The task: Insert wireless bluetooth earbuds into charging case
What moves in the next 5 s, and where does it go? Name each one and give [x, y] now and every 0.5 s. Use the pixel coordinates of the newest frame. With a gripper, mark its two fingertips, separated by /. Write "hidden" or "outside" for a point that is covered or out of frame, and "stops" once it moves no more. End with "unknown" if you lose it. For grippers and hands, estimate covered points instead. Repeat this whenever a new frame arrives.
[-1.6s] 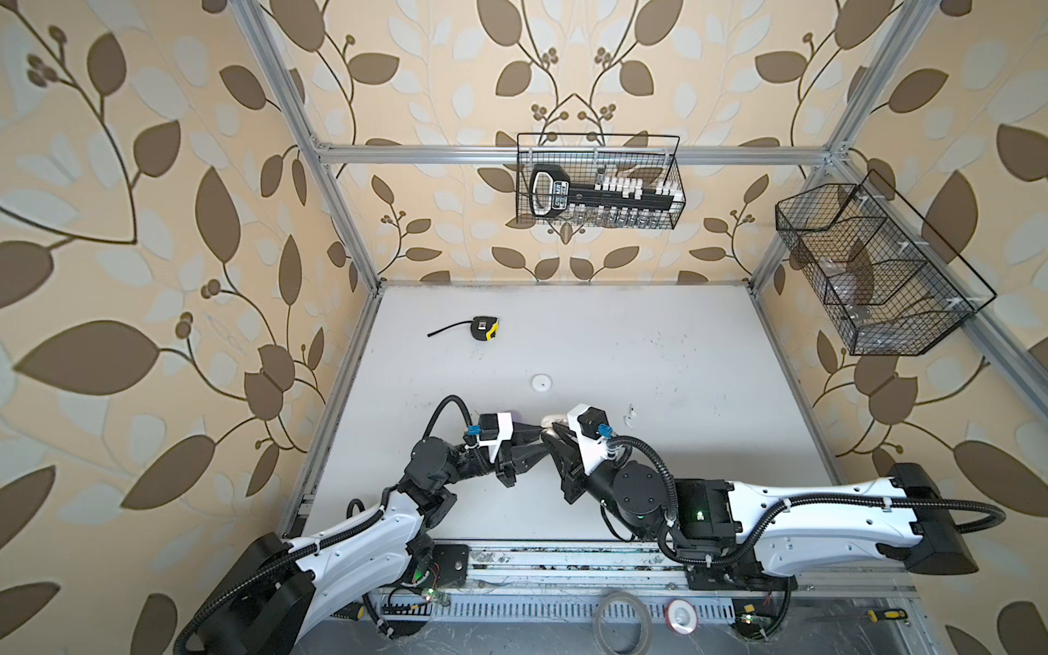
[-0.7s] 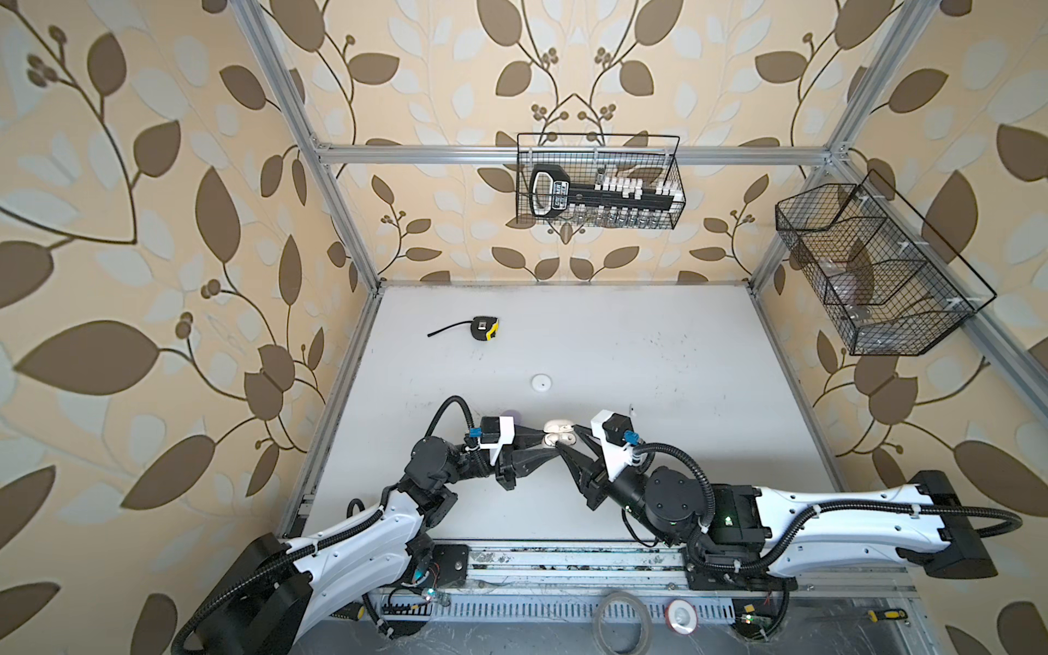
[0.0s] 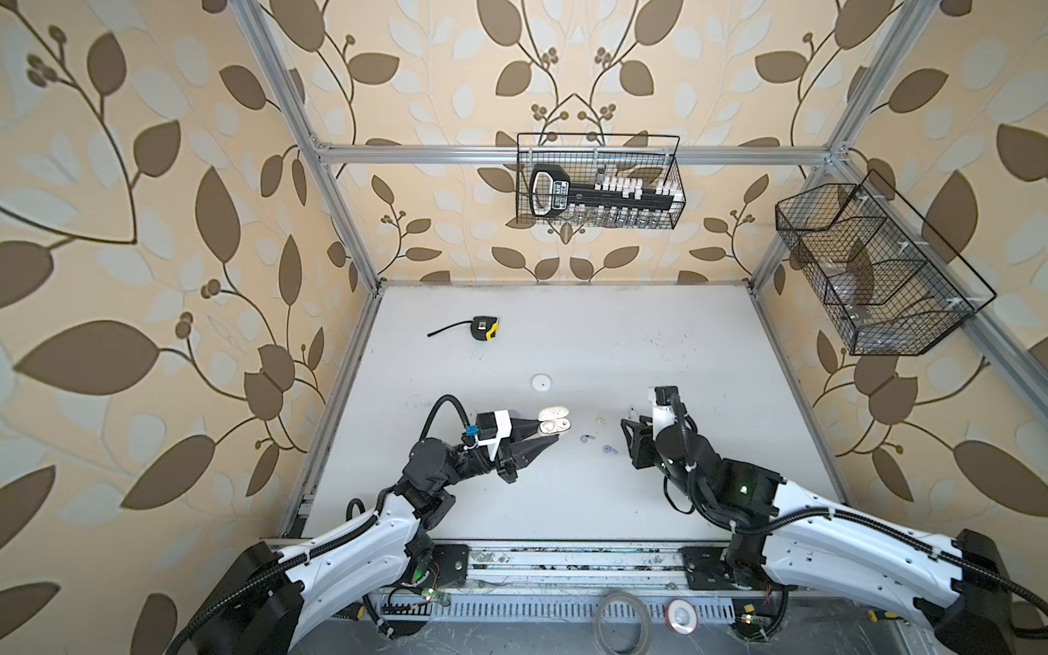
robot's right gripper: [622, 422]/[639, 420] [604, 433]/[622, 430] [591, 425]/[607, 422] [601, 423]/[615, 421] [609, 422]/[620, 421] [607, 421]/[607, 421] [604, 420]/[605, 419] [598, 409]/[599, 409] [593, 393]/[606, 391] [583, 403]/[599, 399] [585, 409]/[598, 405]

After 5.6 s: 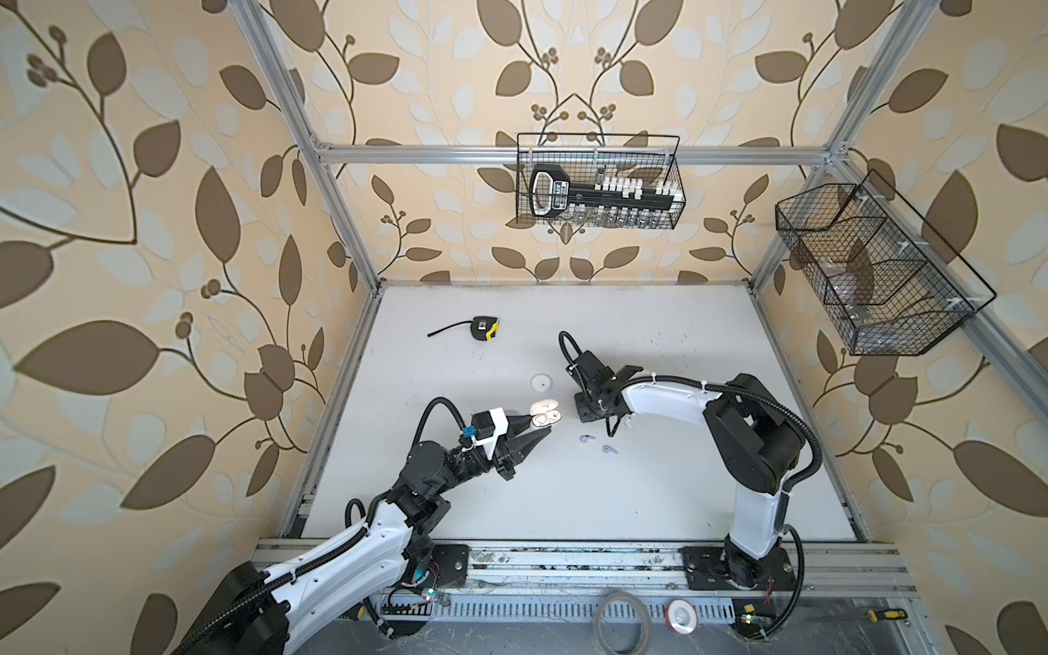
pale pink charging case: [545, 413] [545, 414] [546, 414] [547, 414] [548, 418] [549, 424] [549, 428] [549, 431] stops
pale pink earbud: hidden hidden hidden [594, 403] [576, 413] [562, 419] [559, 422] [558, 424] [556, 428] stops
robot's left gripper: [543, 416]/[549, 428] [543, 417]/[549, 429] [545, 418]/[550, 430] [546, 417]/[551, 429] [546, 422]/[551, 434] [549, 429]/[553, 443] [550, 433]/[553, 447] stops
robot's right gripper: [587, 409]/[598, 406] [588, 409]/[595, 407] [598, 409]/[603, 408] [592, 400]/[597, 398] [573, 418]/[578, 415] [561, 423]/[565, 420] [556, 427]/[561, 424] [558, 427]/[562, 424] [556, 431]/[561, 428] stops

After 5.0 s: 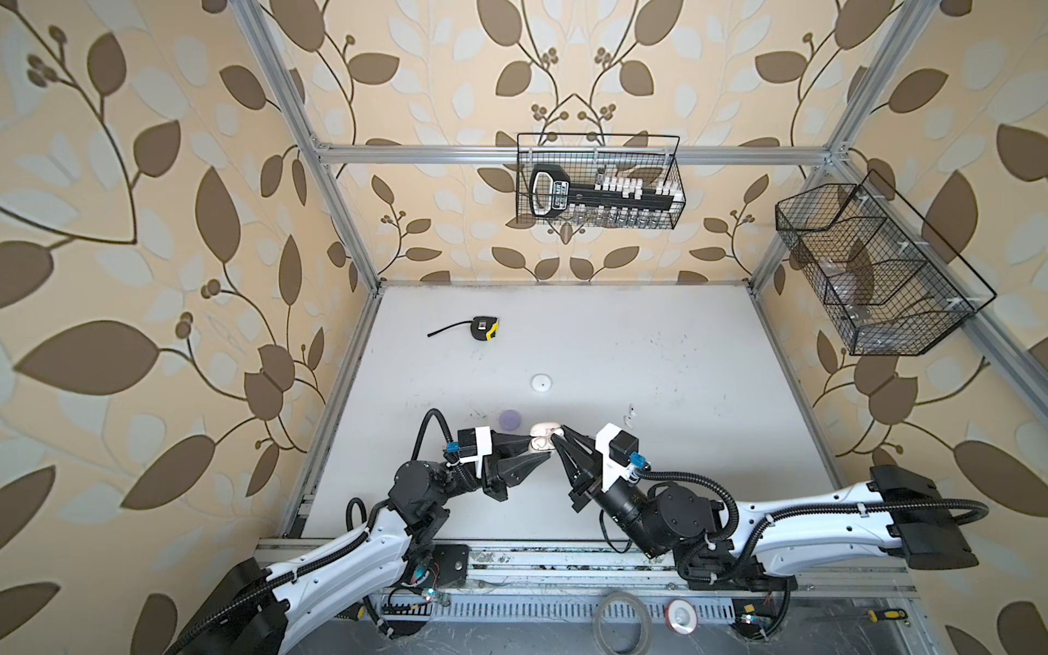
pale pink charging case: [544, 436] [544, 431] [541, 431] [542, 432] [544, 433] [547, 435] [551, 436] [552, 442] [552, 441] [552, 400] [499, 375]
robot's left gripper: [543, 438]/[547, 451] [542, 435]/[545, 449] [540, 434]/[543, 448] [541, 436]/[545, 450] [543, 438]/[546, 452] [544, 438]/[546, 452] [550, 440]/[552, 455] [550, 440]/[553, 455] [551, 439]/[553, 453] [547, 405]/[554, 414] [505, 377]/[514, 376]
robot's right gripper: [553, 437]/[559, 432] [548, 444]/[563, 430] [557, 451]/[570, 436] [549, 437]/[560, 427] [554, 428]/[559, 424] [600, 382]/[611, 378] [554, 413]/[564, 406] [546, 414]/[552, 408] [559, 423]/[564, 415] [630, 393]/[639, 391] [617, 404]/[629, 403]

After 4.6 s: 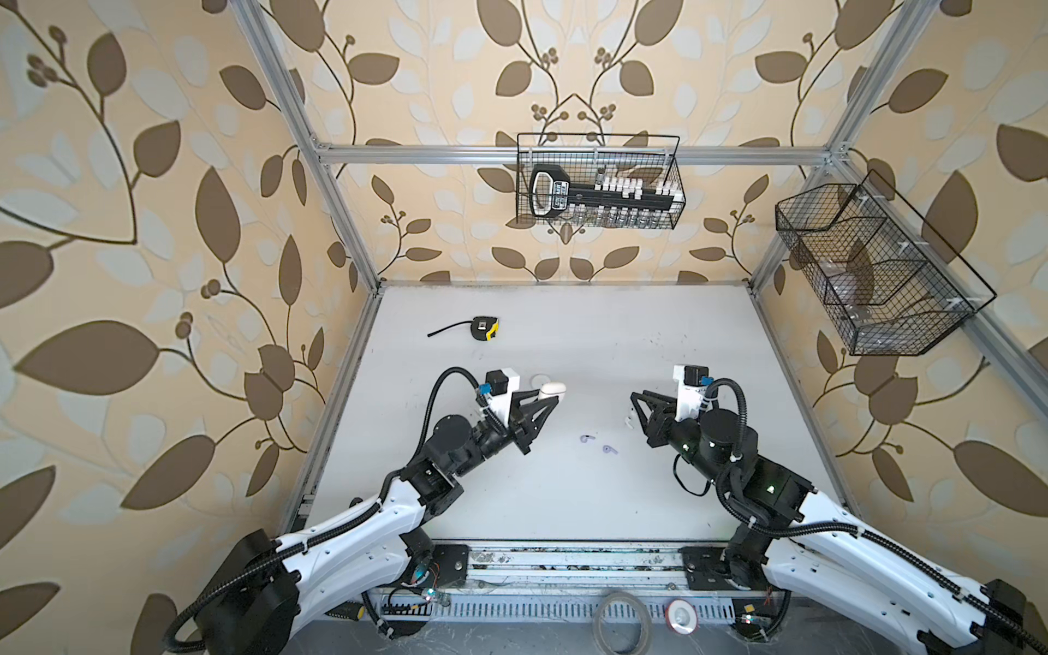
pale pink charging case: [552, 390] [486, 372] hidden hidden hidden [475, 390] stops
robot's left gripper: [548, 391]/[555, 398] [489, 375]/[497, 373] [463, 392]/[470, 386] [473, 393]/[482, 383] [448, 404]/[473, 376] [408, 405]/[434, 374] [412, 405]/[440, 376] stops
robot's right gripper: [632, 396]/[642, 394] [613, 407]/[625, 406] [590, 413]/[606, 410] [584, 409]/[606, 404] [569, 391]/[602, 378] [531, 381]/[564, 364] [526, 385]/[553, 368] [530, 394]/[553, 378] [529, 399]/[545, 387] [527, 401]/[541, 391] [536, 387]/[559, 375]

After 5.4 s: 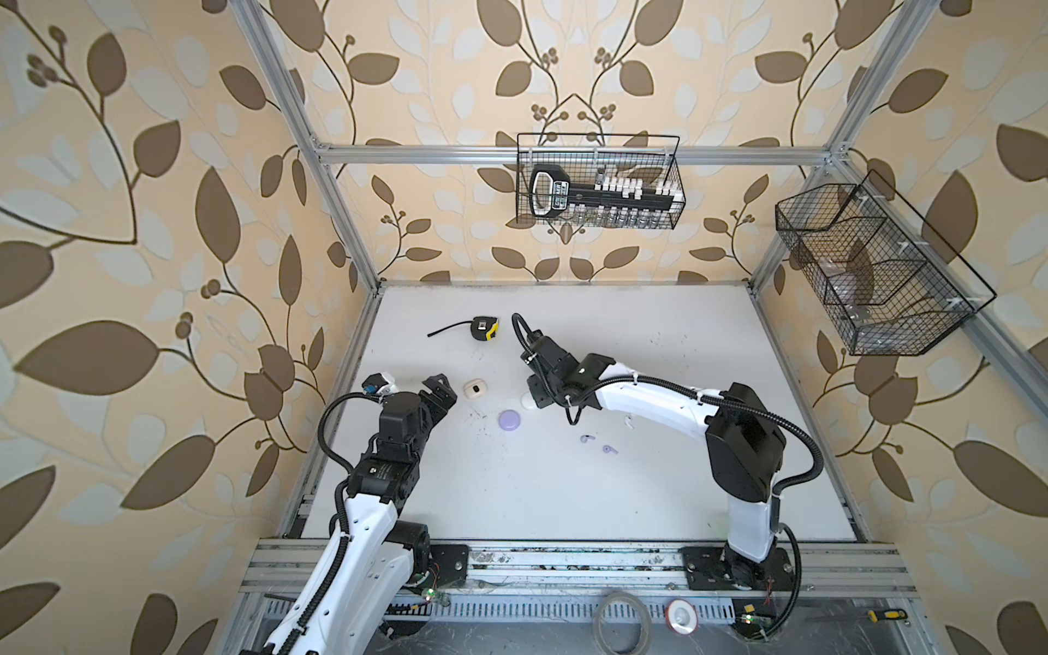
robot's right gripper: [537, 386]/[552, 379] [532, 374]/[537, 371] [527, 383]/[531, 381] [545, 399]/[548, 397] [531, 413]/[535, 411] [519, 407]/[524, 404] [508, 396]/[520, 389] [519, 399]/[532, 391] [538, 418]/[553, 410] [536, 441]/[560, 431] [535, 446]/[561, 435]

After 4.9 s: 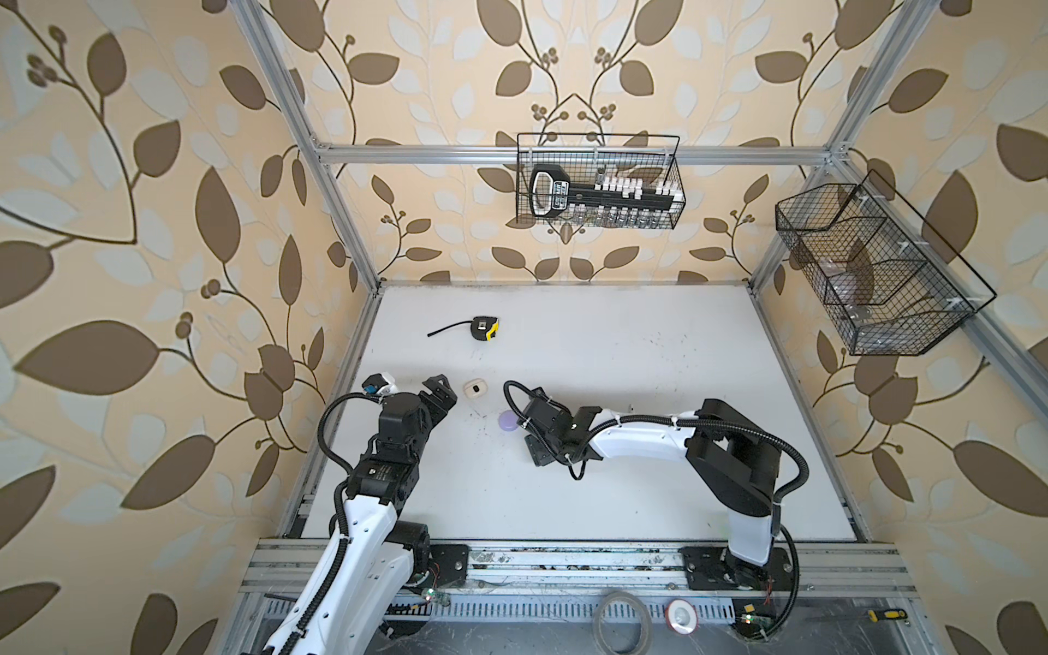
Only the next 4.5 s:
round white charging case: hidden hidden hidden hidden hidden hidden hidden hidden [560, 402] [591, 419]
robot's left gripper: [414, 406]/[444, 378] [414, 406]/[444, 378] [414, 405]/[443, 378] [414, 405]/[443, 378] [414, 405]/[444, 378] [414, 405]/[444, 378] [414, 405]/[444, 377] [419, 403]/[448, 376] [473, 367]/[492, 349] [516, 378]/[531, 385]
robot's right gripper: [534, 447]/[561, 435] [531, 441]/[562, 430] [534, 438]/[562, 431] [538, 436]/[559, 432] [539, 440]/[564, 435] [543, 442]/[567, 437] [540, 441]/[564, 436] [545, 438]/[563, 433] [551, 409]/[568, 396] [587, 433]/[600, 413]

